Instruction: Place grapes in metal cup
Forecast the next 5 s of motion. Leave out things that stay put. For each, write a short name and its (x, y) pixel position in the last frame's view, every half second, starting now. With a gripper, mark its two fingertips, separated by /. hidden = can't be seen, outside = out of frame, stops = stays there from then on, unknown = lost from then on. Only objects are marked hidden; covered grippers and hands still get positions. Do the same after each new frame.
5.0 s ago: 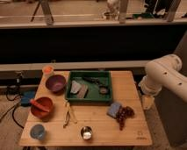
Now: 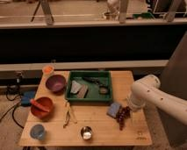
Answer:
robot's right gripper: (132, 122)/(123, 102) (130, 123)/(121, 104) (129, 126)/(120, 106) (129, 128)/(120, 109) (131, 127)/(123, 108) (131, 124)/(124, 105) (128, 122)/(124, 108) (130, 124)/(124, 106) (130, 124)/(125, 105) (129, 122)/(125, 108) (128, 116)/(127, 113)

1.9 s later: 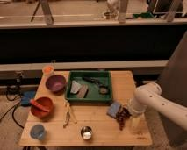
bunch of dark red grapes: (124, 117) (124, 117) (123, 117) (123, 117) (123, 117) (123, 117) (123, 118) (120, 118) (117, 117) (114, 117) (110, 117)
robot's right gripper: (130, 128)/(122, 108) (131, 124)/(123, 105) (129, 123)/(123, 107) (129, 123)/(124, 107) (130, 124)/(125, 105) (129, 123)/(125, 107) (128, 117)/(127, 112) (127, 115)/(127, 114) (128, 111)/(128, 110) (124, 107)/(124, 106) (118, 106)/(117, 105)

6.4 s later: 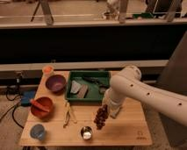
bunch of dark red grapes: (101, 117) (100, 118) (98, 119) (94, 121) (92, 122) (90, 123) (88, 124) (87, 124) stops
robot's right gripper: (105, 111)/(104, 110) (103, 111)/(103, 110) (101, 112)/(100, 111) (96, 114)/(95, 113) (93, 116)/(92, 114) (90, 117)/(89, 115) (89, 117)/(88, 116) stops

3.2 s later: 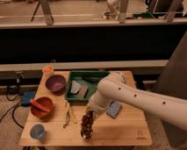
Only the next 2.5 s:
robot's right gripper: (89, 117)/(88, 116) (88, 117)/(87, 116) (88, 117)/(87, 116) (88, 117)/(87, 116) (88, 117)/(87, 116) (90, 120)/(84, 113)

